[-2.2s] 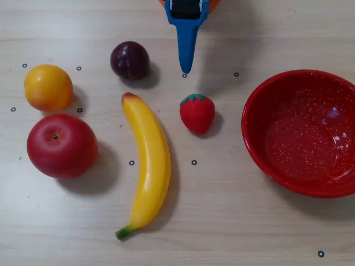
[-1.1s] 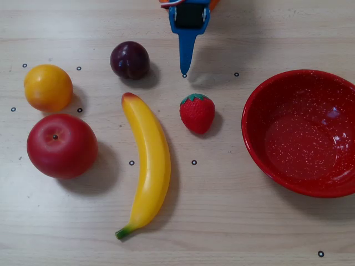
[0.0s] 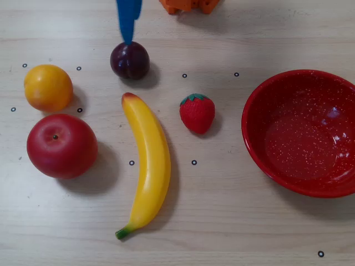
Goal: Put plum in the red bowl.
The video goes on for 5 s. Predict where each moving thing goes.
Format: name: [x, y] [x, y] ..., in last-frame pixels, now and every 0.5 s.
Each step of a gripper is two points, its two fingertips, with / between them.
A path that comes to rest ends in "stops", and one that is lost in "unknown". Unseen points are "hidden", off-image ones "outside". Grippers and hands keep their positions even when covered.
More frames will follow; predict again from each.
blue robot gripper: [128, 44]/[135, 19] [126, 59]/[132, 27] [125, 73]/[128, 34] [127, 82]/[127, 39] [129, 86]/[128, 43] [129, 91]/[128, 46] [133, 95]/[129, 48] [137, 97]/[130, 49] [137, 97]/[130, 50] [136, 95]/[130, 50] [135, 92]/[129, 50]

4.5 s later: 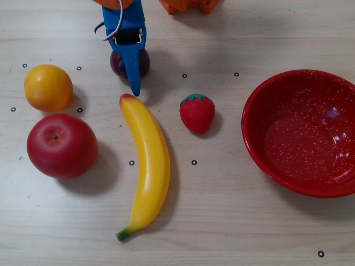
dark purple plum: [130, 62] [129, 62] [129, 61] [125, 58] [164, 57] [262, 68] [316, 101] [313, 146] [303, 162] stops
blue robot gripper: [136, 95]/[130, 50] [135, 92]/[129, 50] [133, 89]/[129, 51] [125, 88]/[127, 53] [169, 85]/[162, 54] [287, 90]/[247, 69] [354, 110]/[292, 96] [354, 134]/[288, 112] [318, 121]/[286, 110] [234, 87]/[231, 85] [194, 75]/[192, 72]

